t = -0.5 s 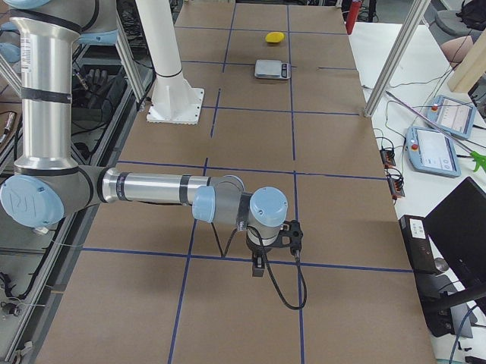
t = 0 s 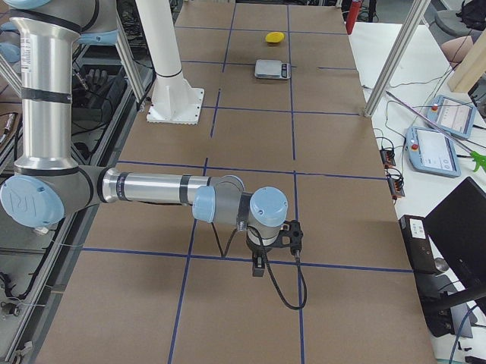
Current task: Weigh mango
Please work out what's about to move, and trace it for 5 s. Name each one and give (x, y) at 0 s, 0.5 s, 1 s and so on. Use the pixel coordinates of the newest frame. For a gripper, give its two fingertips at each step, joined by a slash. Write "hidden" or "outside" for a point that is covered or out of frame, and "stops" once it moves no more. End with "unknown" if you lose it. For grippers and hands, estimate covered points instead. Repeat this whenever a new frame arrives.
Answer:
yellow mango: (275, 37) (275, 37) (275, 37) (275, 37) (275, 37) (276, 36) (277, 44) (275, 58) (274, 60) (273, 61) (272, 63)
right gripper: outside outside outside (279, 33)/(279, 27) (278, 38)/(278, 33) (278, 39)/(278, 34) (279, 48)/(279, 42) (279, 59)/(279, 53) (282, 47)/(282, 41) (285, 34)/(285, 29) (288, 24)/(288, 19)

